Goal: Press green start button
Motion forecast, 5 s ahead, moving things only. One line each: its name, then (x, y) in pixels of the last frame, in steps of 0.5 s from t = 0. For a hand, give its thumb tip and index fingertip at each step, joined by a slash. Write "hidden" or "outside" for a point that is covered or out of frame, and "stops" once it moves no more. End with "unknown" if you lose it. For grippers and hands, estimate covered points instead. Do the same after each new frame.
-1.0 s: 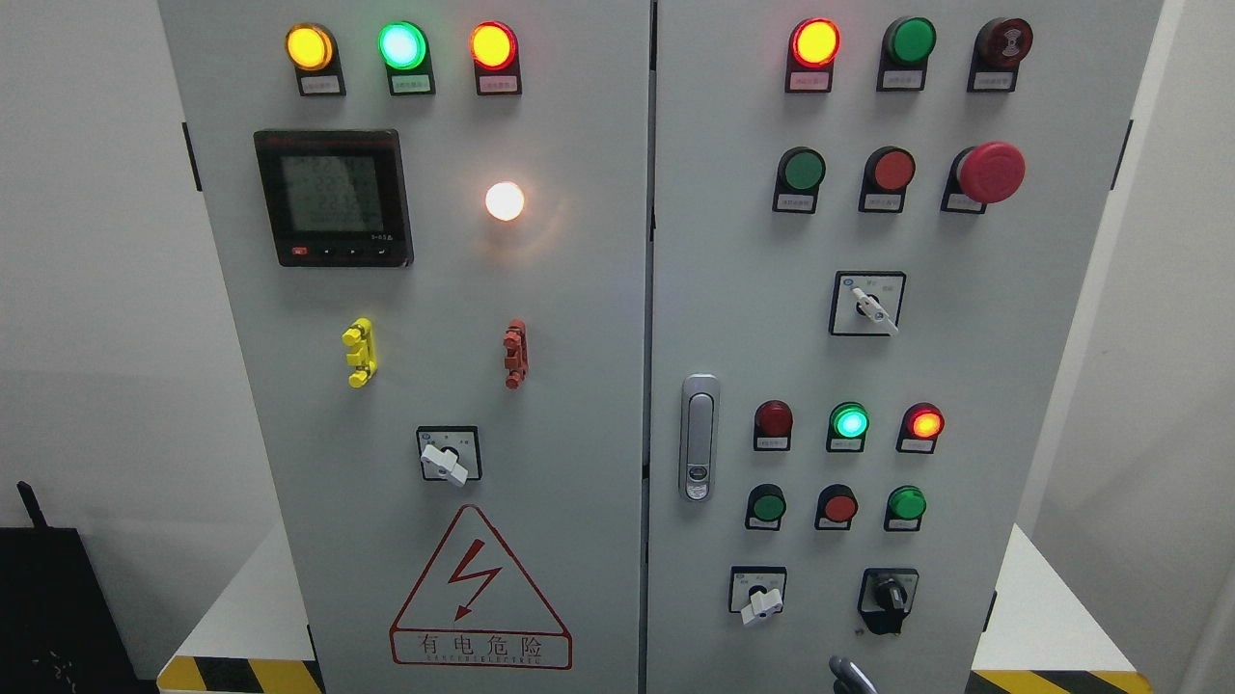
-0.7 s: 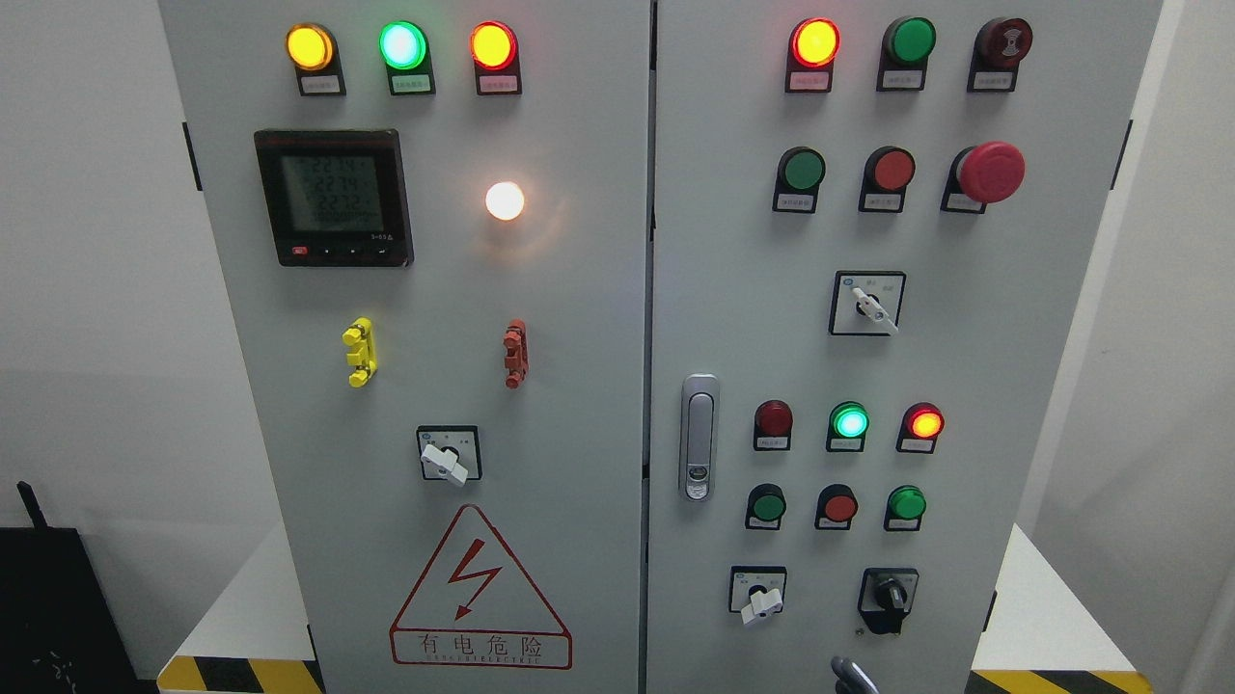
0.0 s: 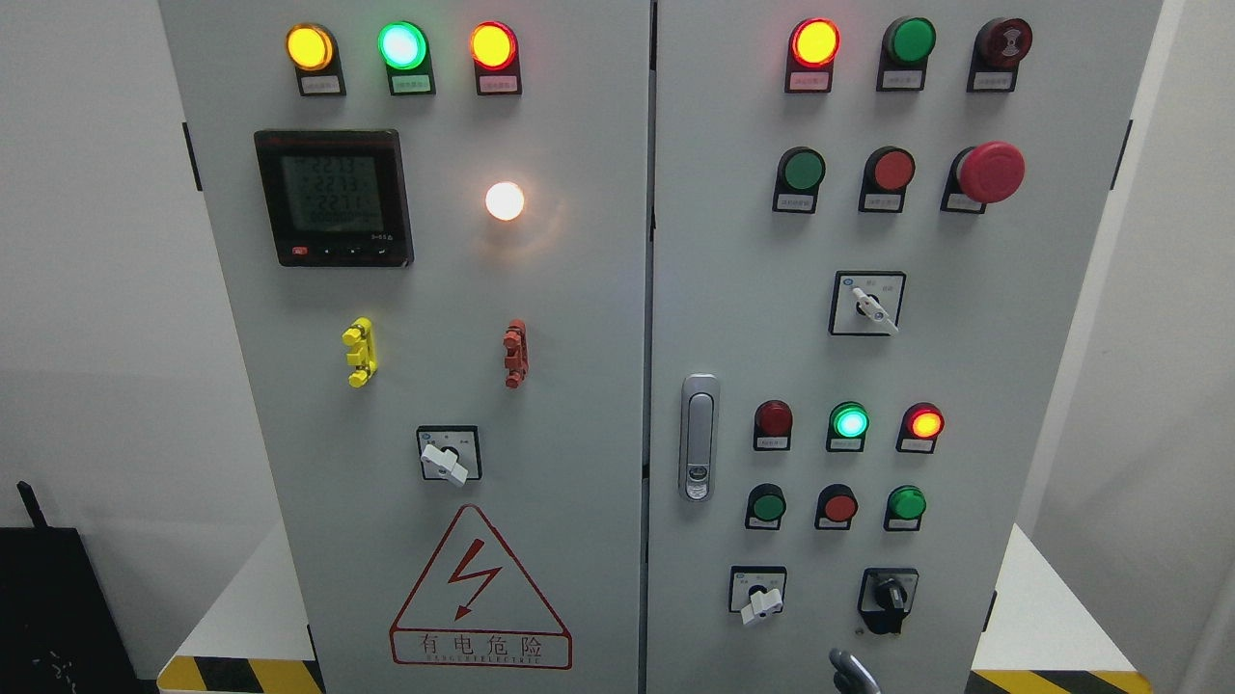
five-fingered robot hand: (795, 692)/(834, 654) (783, 692)/(818, 613) (770, 692)/(803, 573) (770, 692)/(814, 560) (764, 682)/(815, 542) (751, 661)/(801, 524) (737, 646)/(784, 514) (724, 636)/(768, 509) (718, 630)/(760, 507) (720, 627)/(760, 507) (728, 632)/(770, 511)

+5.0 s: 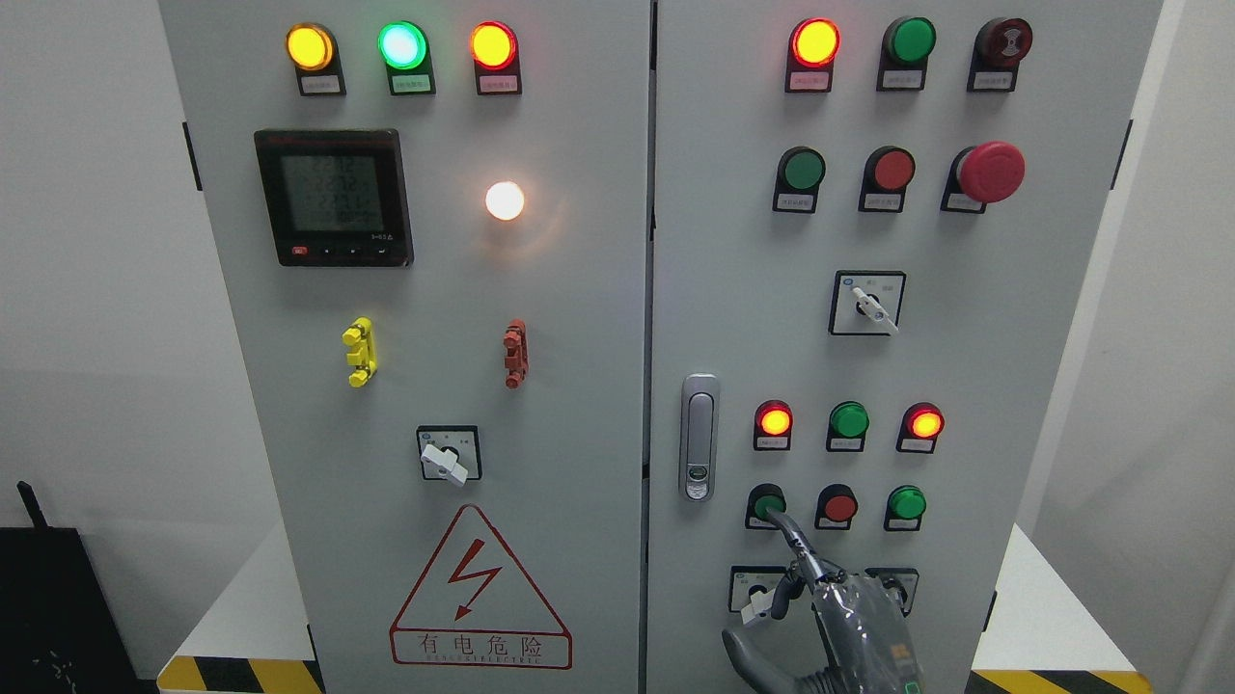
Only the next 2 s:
five-fingered robot hand: (728, 632)/(770, 511) (749, 667)/(791, 534) (773, 692)/(817, 568) (793, 692)/(837, 590) (803, 692)/(845, 596)

